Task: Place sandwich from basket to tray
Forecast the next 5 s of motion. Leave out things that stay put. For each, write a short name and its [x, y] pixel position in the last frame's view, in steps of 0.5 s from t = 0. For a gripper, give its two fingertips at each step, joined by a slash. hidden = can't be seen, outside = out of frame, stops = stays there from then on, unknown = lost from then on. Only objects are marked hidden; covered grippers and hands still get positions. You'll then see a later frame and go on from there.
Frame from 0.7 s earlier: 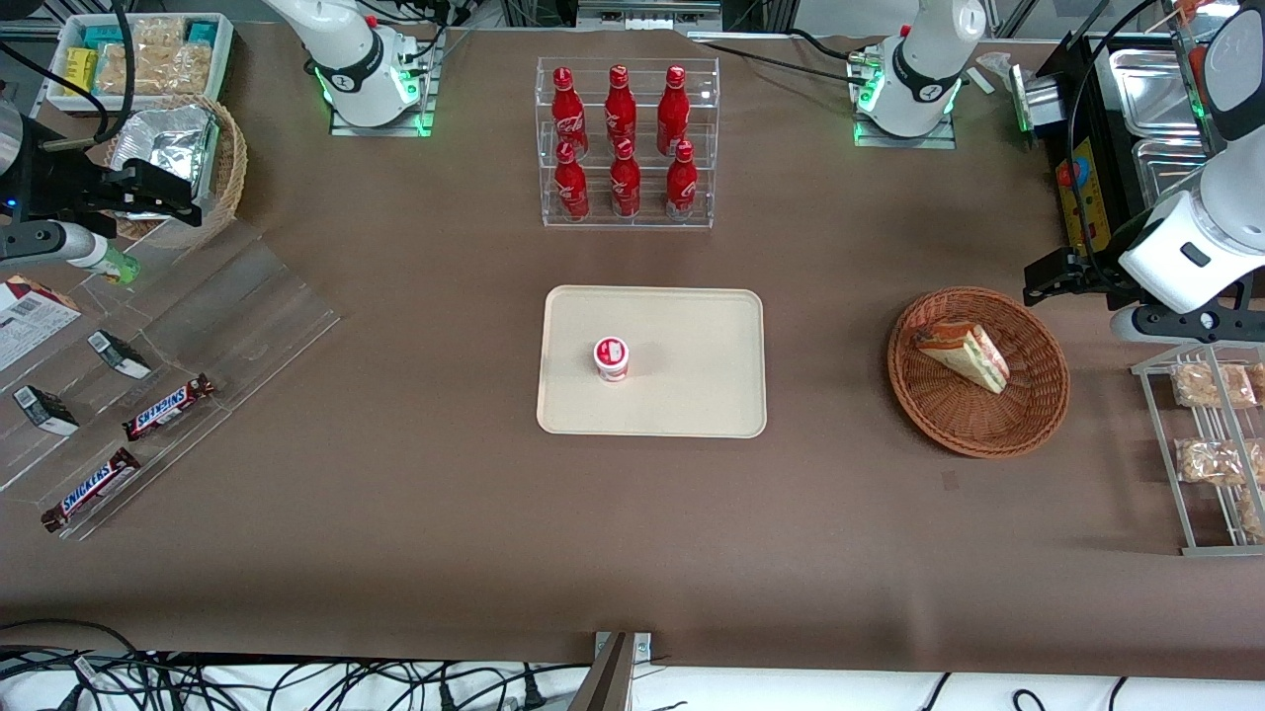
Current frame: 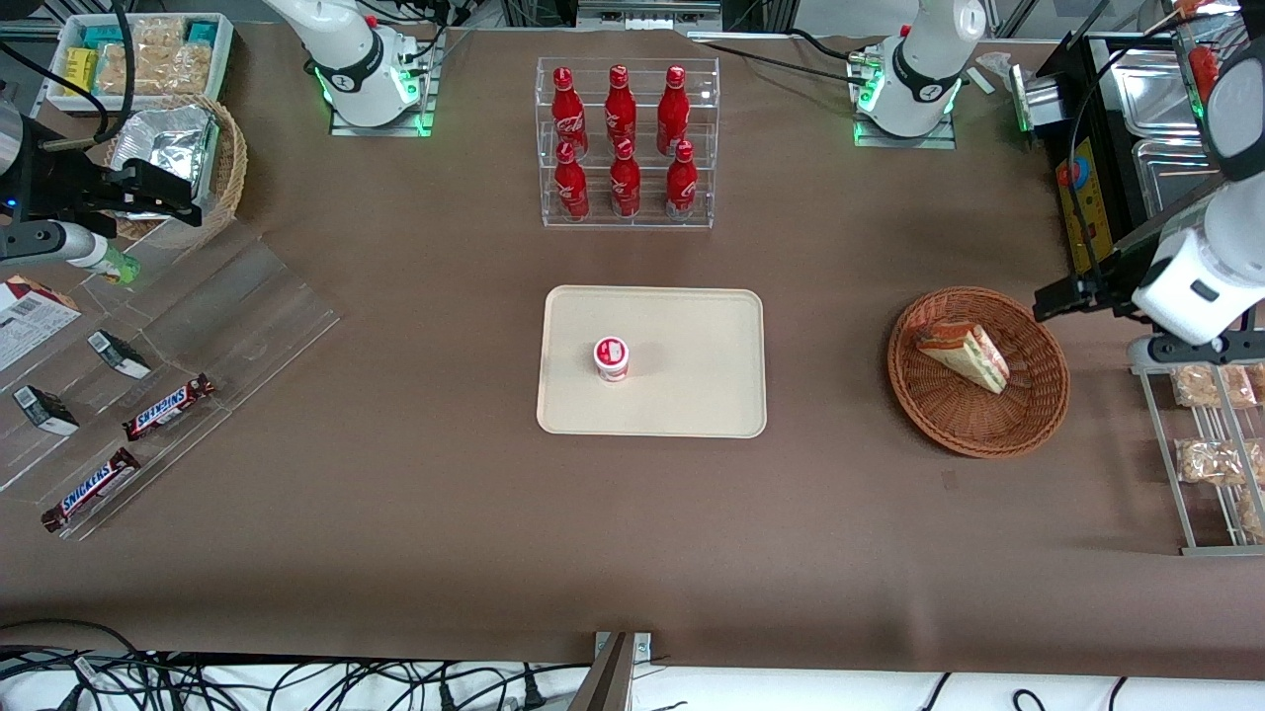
wrapped triangular sandwich: [965, 354] [965, 354] [965, 354] [965, 354] [965, 354] [981, 354] [1009, 358] [982, 363] [867, 365] [762, 363] [712, 363]
gripper: [1039, 314]/[1112, 309] [1011, 357]/[1066, 328] [976, 369]/[1017, 334] [954, 365]/[988, 331] [948, 363]/[976, 334] [960, 357]/[972, 345] [1013, 349]/[1023, 342] [986, 349]/[999, 344] [859, 342]/[873, 342] [742, 338]/[755, 340] [704, 346]/[715, 348]

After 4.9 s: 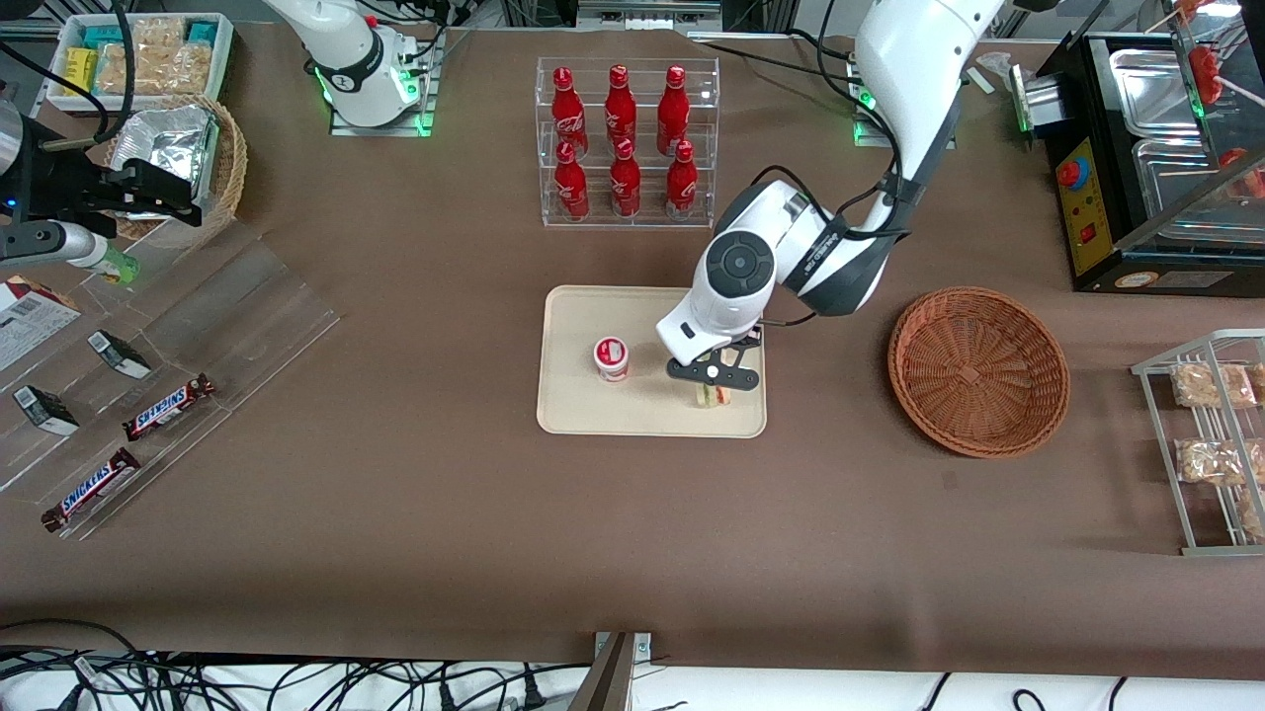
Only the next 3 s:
gripper: [704, 345]/[715, 347] [703, 347]/[714, 349] [701, 346]/[717, 349] [707, 362]/[765, 366] [820, 350]/[889, 337] [960, 339]/[1034, 325] [1033, 325]/[1112, 324]

